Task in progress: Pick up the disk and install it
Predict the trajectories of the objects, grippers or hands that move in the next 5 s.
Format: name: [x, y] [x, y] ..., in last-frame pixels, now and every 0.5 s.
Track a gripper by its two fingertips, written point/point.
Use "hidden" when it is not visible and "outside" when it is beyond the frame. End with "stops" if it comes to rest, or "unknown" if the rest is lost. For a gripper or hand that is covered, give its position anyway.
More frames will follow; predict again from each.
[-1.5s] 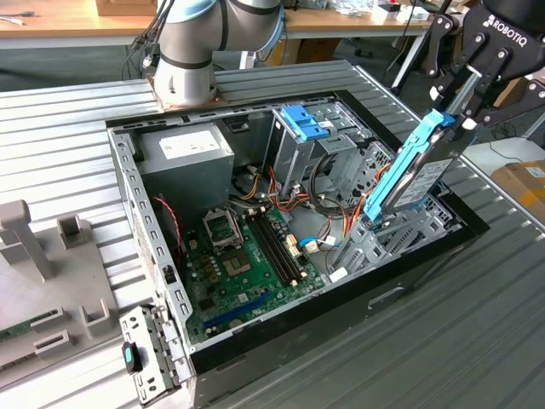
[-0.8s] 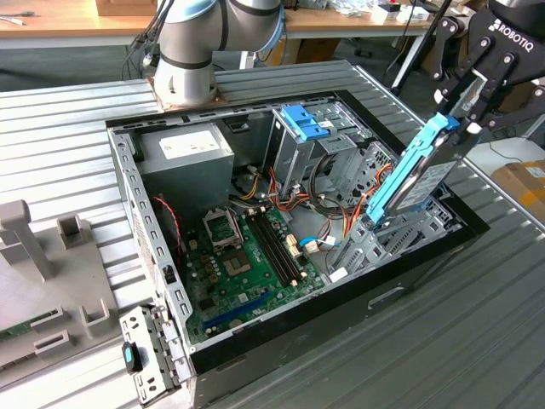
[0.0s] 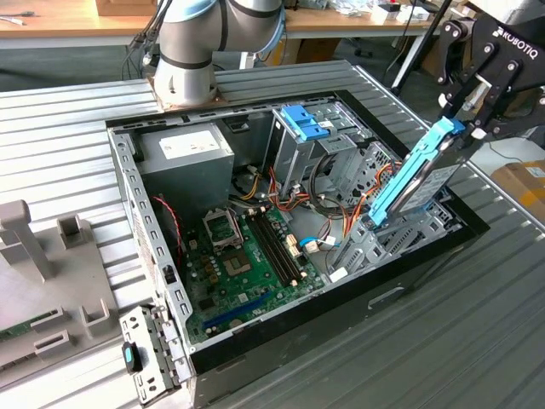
gripper: [442, 125]/[459, 141] [444, 127]/[461, 144] [443, 128]/[460, 145] [439, 127]/[456, 144] [440, 123]/[456, 140] [445, 125]/[461, 142] [449, 129]/[465, 147] [448, 131]/[464, 149] [445, 132]/[462, 150] [443, 134]/[460, 152] [439, 138]/[455, 157]

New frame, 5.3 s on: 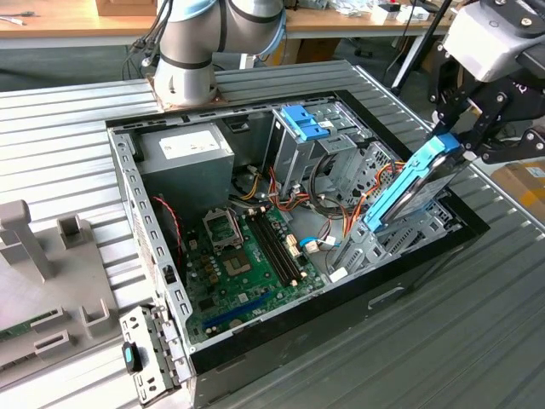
hard disk in blue caddy: [424, 179] [420, 184] [416, 190] [411, 197] [408, 201] [405, 204] [402, 208] [399, 212] [395, 216] [392, 221] [389, 225]
gripper: [436, 140]/[452, 159] [431, 148]/[446, 166] [422, 160]/[437, 178] [419, 165]/[433, 182] [414, 171]/[428, 189] [408, 179]/[422, 196] [406, 183]/[419, 200] [403, 187]/[415, 204] [398, 192]/[411, 209] [393, 200]/[405, 216] [388, 206]/[400, 223]

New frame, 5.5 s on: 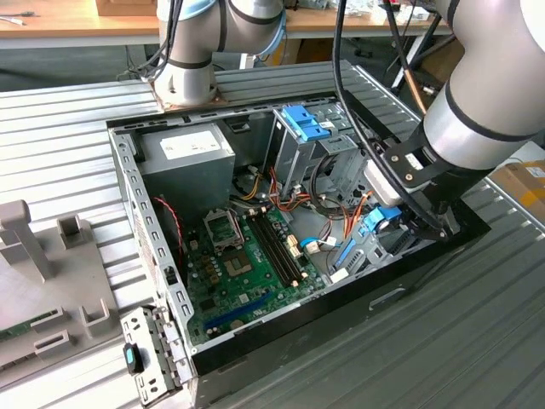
gripper: [384, 212]/[396, 228] [382, 215]/[393, 231] [381, 215]/[393, 232] [381, 212]/[396, 233] [388, 201]/[404, 223] [390, 199]/[406, 221] [388, 201]/[404, 223] [387, 202]/[403, 224] [387, 202]/[403, 224] [385, 196]/[400, 218] [385, 196]/[400, 217]

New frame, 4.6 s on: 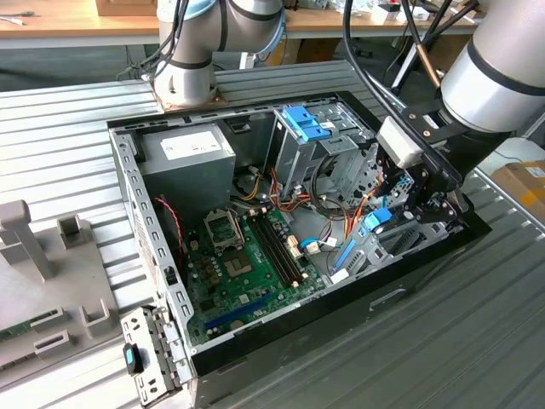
gripper: [385, 196]/[400, 217] [385, 195]/[400, 217] [382, 192]/[397, 214] [387, 192]/[400, 212] [393, 202]/[393, 203] [395, 205]/[395, 206] [397, 211]/[397, 211] [391, 208]/[391, 208] [390, 211]/[390, 212] [388, 214]/[388, 215] [387, 216]/[387, 216]

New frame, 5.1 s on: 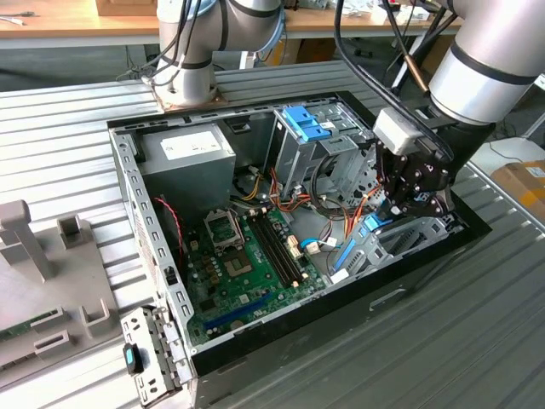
gripper: [387, 216]/[387, 216] [386, 218]/[386, 219] [385, 219]/[386, 219] [385, 219]/[386, 219] [387, 216]/[387, 217] [392, 210]/[392, 210] [394, 207]/[394, 208] [394, 207]/[394, 207] [401, 204]/[402, 204] [407, 202]/[408, 202] [408, 205]/[408, 205]

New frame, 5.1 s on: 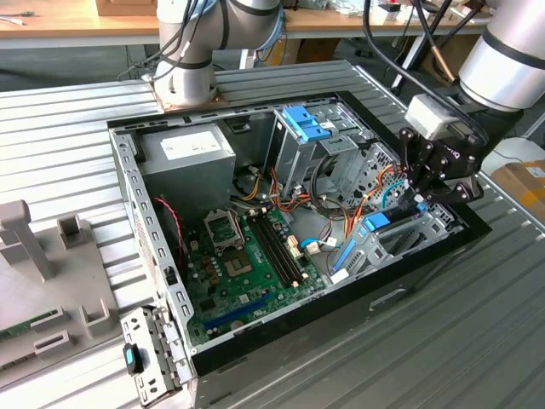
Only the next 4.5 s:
gripper: [411, 204]/[411, 204] [410, 206]/[410, 207] [409, 208]/[409, 208] [407, 210]/[408, 210] [407, 211]/[407, 211] [413, 203]/[413, 203] [413, 203]/[413, 203] [417, 197]/[417, 197] [412, 190]/[412, 190] [410, 187]/[411, 188]

